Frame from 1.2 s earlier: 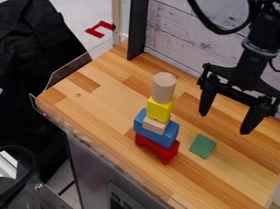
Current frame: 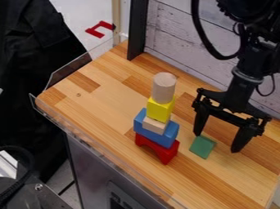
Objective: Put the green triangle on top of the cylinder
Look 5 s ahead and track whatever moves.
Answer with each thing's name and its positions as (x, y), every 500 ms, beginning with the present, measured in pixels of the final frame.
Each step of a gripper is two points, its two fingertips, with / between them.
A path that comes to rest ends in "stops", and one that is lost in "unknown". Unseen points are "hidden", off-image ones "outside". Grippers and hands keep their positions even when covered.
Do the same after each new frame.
green triangle block: (203, 146) (203, 146) (203, 146) (203, 146) (203, 146) (211, 118) (225, 70) (232, 34) (209, 45) (187, 56) (164, 67)
black robot gripper: (197, 134)/(235, 151) (190, 139)/(227, 154) (186, 142)/(221, 156) (188, 143)/(219, 155) (190, 145)/(216, 154) (198, 117)/(225, 125) (210, 71)/(242, 78) (215, 35)/(250, 41) (193, 46)/(227, 52) (171, 57)/(204, 63) (149, 67)/(182, 74)

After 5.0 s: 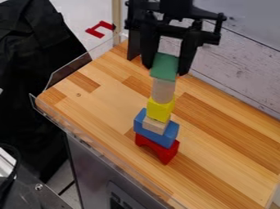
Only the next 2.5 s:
green triangle block: (164, 67) (164, 71) (163, 75) (162, 76) stops
black robot gripper: (149, 67)/(182, 74) (148, 72)/(180, 78) (148, 76)/(179, 82) (145, 69)/(181, 75) (141, 54)/(184, 60) (138, 43)/(186, 48)

